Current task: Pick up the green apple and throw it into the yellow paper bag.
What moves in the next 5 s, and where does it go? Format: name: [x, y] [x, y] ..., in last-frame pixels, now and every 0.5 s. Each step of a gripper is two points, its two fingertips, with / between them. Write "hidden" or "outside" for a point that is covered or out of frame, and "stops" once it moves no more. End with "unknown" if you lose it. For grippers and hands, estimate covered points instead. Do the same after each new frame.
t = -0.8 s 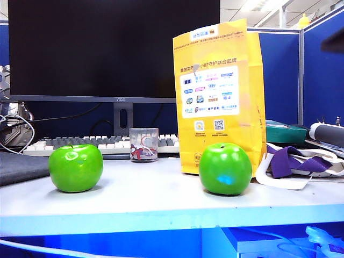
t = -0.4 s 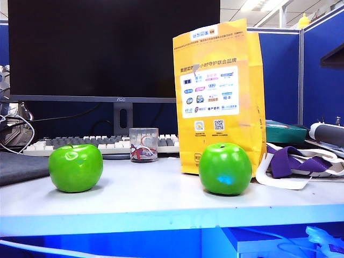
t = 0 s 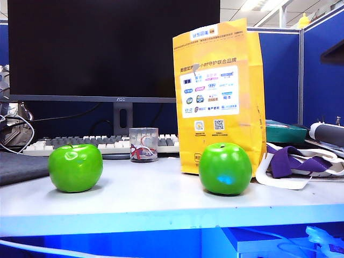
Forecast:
green apple: [76, 168] [76, 168] [76, 168] [76, 168] [76, 168] [78, 167] [94, 139] [117, 100] [137, 40] [165, 0] hidden
robot's left gripper: outside outside/[24, 42] [38, 91]/[65, 81] [52, 126]/[81, 122] [56, 131]/[84, 127] [56, 167]/[84, 167] [72, 159]/[100, 158] [107, 135]/[126, 126] [128, 19]/[143, 1] outside outside
robot's right gripper: [331, 54]/outside [340, 18]/outside [335, 14]/outside [275, 57]/[312, 91] [213, 11]/[234, 63] [212, 3]/[231, 56] [212, 5]/[232, 57] [213, 9]/[234, 56] [215, 6]/[240, 46] outside outside

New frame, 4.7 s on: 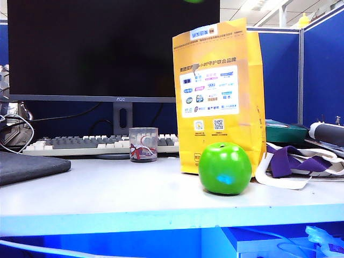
robot's left gripper: outside [197, 3]/outside [195, 9]/outside outside outside outside outside outside outside outside outside
robot's right gripper: outside outside outside outside outside outside [319, 30]/outside [330, 76]/outside [303, 79]/[335, 88] [332, 73]/outside [332, 77]/outside

